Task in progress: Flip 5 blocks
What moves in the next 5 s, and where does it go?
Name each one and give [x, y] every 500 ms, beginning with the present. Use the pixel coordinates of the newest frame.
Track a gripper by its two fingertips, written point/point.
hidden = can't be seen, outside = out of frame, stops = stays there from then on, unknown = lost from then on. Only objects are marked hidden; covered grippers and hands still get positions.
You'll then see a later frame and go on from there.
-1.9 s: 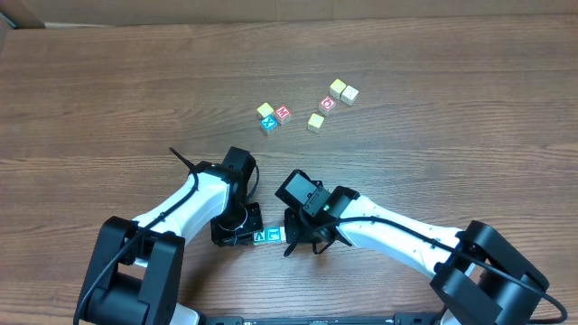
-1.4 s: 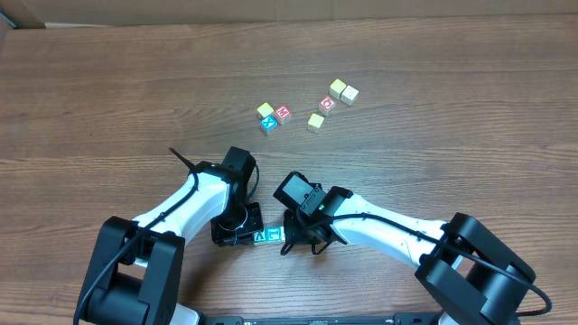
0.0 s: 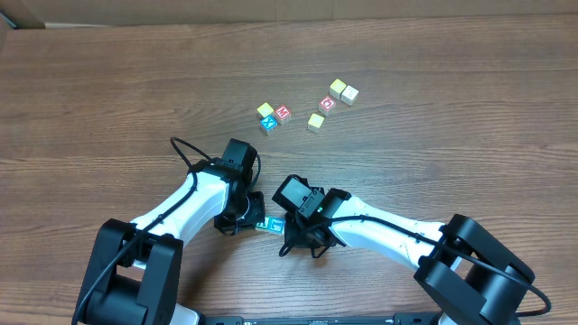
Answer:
green letter V block: [262, 223] [262, 217] [262, 215] [263, 213] [263, 213] [263, 212] [261, 211] [260, 209] [260, 209] [259, 209] hidden
robot's left gripper: [252, 224]/[252, 224] [252, 212]/[252, 212] [252, 211]/[252, 211] [252, 208]/[253, 208] [253, 206]/[253, 206] [252, 206]/[252, 206] [252, 205]/[252, 205] [253, 201]/[253, 201] [255, 198]/[255, 198] [256, 197]/[256, 197] [260, 198]/[260, 198]
robot's right gripper: [298, 239]/[298, 239] [294, 241]/[294, 241] [293, 242]/[293, 242] [290, 243]/[290, 243] [293, 241]/[293, 241] [295, 233]/[295, 233] [295, 229]/[295, 229] [292, 233]/[292, 233] [289, 237]/[289, 237] [286, 238]/[286, 238] [282, 245]/[282, 245]

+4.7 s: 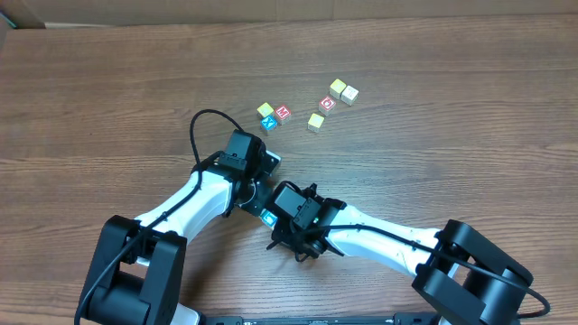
robot's left gripper: [258, 197]/[258, 197] [262, 198]/[262, 198] [264, 198]/[264, 198] [265, 198]/[265, 198] [268, 198]/[268, 198] [268, 198]/[268, 198] [269, 197]/[269, 197] [269, 197]/[270, 197] stops
robot's right gripper: [285, 240]/[285, 240] [281, 248]/[281, 248] [280, 250]/[280, 250] [275, 253]/[275, 253] [274, 255]/[274, 255] [274, 255]/[274, 255] [272, 254]/[272, 254] [271, 255]/[271, 255] stops

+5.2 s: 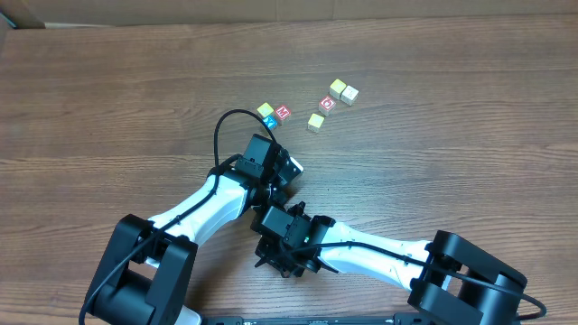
robot's left gripper: [273, 198]/[273, 198] [274, 197]/[274, 197] [276, 199]/[276, 199] [276, 199]/[276, 199] [276, 199]/[276, 199] [277, 199]/[277, 199] [277, 199]/[277, 200] [277, 200]/[277, 200] [277, 199]/[277, 199] [269, 184]/[270, 185] [248, 140]/[248, 140]
robot's right gripper: [268, 257]/[268, 257] [269, 257]/[269, 257] [272, 261]/[272, 261] [274, 261]/[274, 261] [272, 261]/[273, 261] [270, 261]/[270, 261] [271, 262]/[272, 262] [270, 266]/[270, 266] [272, 282]/[272, 282] [272, 282]/[272, 282] [285, 277]/[285, 277]

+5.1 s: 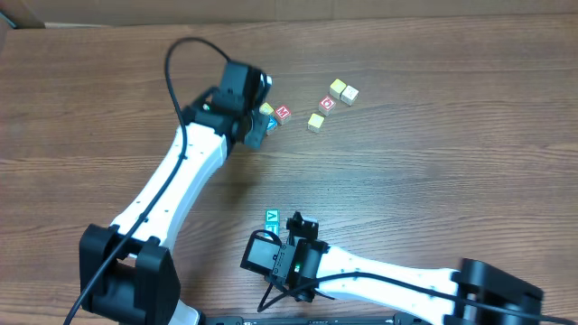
robot's left gripper: [246, 123]/[246, 123] [234, 86]/[234, 86] [218, 126]/[218, 126] [197, 129]/[197, 129] [192, 130]/[192, 130] [192, 130]/[192, 130] [194, 128]/[194, 128] stops
robot's right gripper: [288, 269]/[289, 269] [310, 245]/[310, 245] [299, 243]/[299, 243] [263, 247]/[263, 247] [251, 257]/[251, 257] [248, 251]/[248, 251] [254, 246]/[254, 246] [258, 247]/[258, 247] stops

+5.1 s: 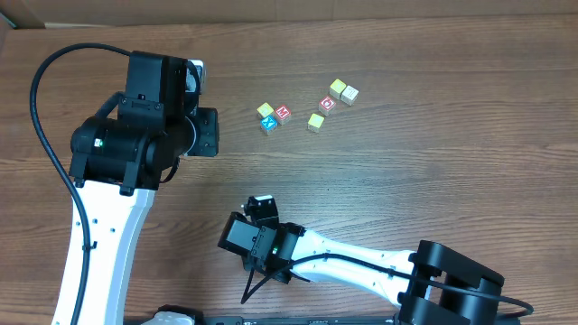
robot's left gripper: [198, 125]/[198, 125] [198, 119]/[198, 119] [137, 134]/[137, 134] [73, 215]/[73, 215] [35, 288]/[88, 262] [30, 291]/[99, 258] stops
robot's right gripper: [260, 246]/[260, 246] [252, 225]/[252, 225] [292, 210]/[298, 210] [357, 162]/[403, 190] [451, 146]/[487, 196] [454, 148]/[490, 198] [442, 144]/[479, 192] [437, 104]/[465, 154] [500, 127]/[488, 159] [495, 169]/[484, 193] [482, 174]/[490, 197]

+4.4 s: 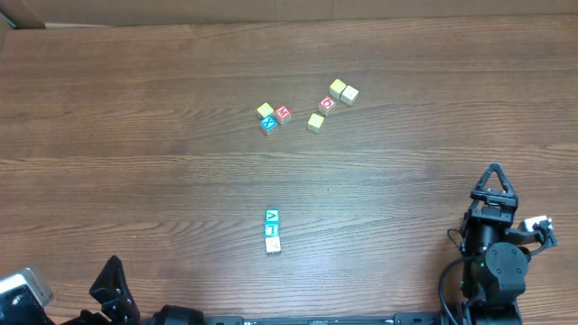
robot's left gripper: [34, 290]/[103, 258] [34, 290]/[103, 258] [34, 290]/[103, 258] [34, 290]/[103, 258] [34, 290]/[103, 258] [34, 290]/[103, 258] [29, 237]/[95, 207] [134, 181]/[184, 174] [162, 189]/[204, 182] [154, 198]/[196, 186] [152, 197]/[197, 187]
robot's right gripper: [494, 167]/[483, 191] [487, 174]/[488, 198] [442, 178]/[480, 187] [435, 180]/[481, 184] stops

